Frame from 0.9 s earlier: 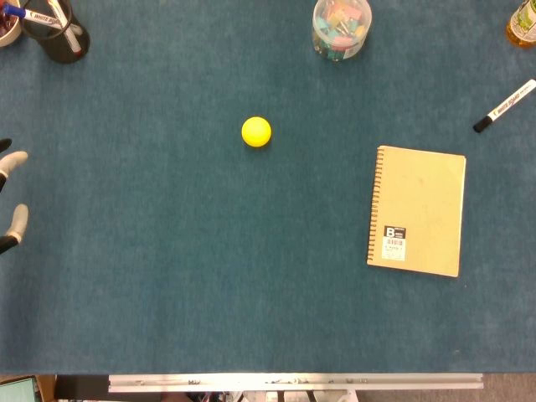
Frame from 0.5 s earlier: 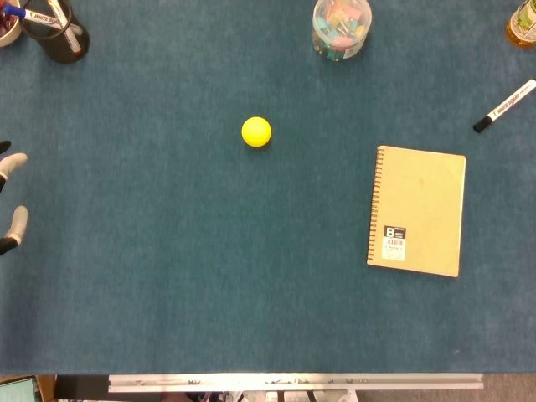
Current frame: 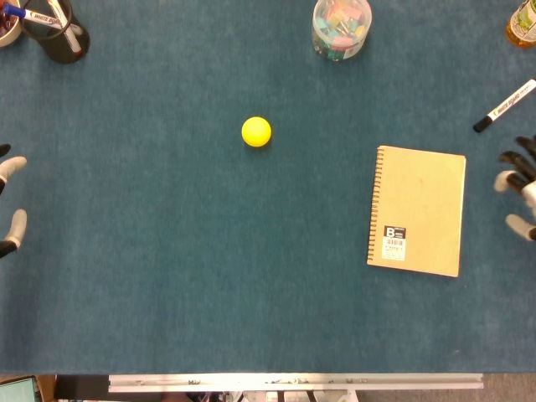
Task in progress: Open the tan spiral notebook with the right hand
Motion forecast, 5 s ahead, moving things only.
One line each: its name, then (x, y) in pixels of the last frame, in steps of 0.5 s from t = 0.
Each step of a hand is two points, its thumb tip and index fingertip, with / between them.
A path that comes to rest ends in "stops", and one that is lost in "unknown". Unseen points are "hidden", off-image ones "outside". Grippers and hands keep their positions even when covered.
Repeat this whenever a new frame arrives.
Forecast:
tan spiral notebook: (417, 210) (417, 210) (417, 210) (410, 207) (397, 203) (390, 202) (399, 202) (415, 199) (415, 199) (393, 201) (379, 205)
left robot hand: (21, 211)/(24, 160) (13, 216)/(14, 166) (7, 217)/(7, 167) (4, 218)/(4, 168) (4, 218)/(3, 168) (3, 218)/(1, 168) (4, 216)/(3, 166) (6, 215)/(5, 164) outside outside outside
right robot hand: (508, 219)/(497, 188) (472, 227)/(444, 182) (463, 224)/(435, 184) (453, 216)/(429, 186) (440, 209)/(424, 189) (433, 206)/(421, 192) (441, 203)/(434, 193) (442, 186)/(436, 178) (384, 184)/(368, 177) (348, 193)/(304, 171) (342, 203)/(288, 166)

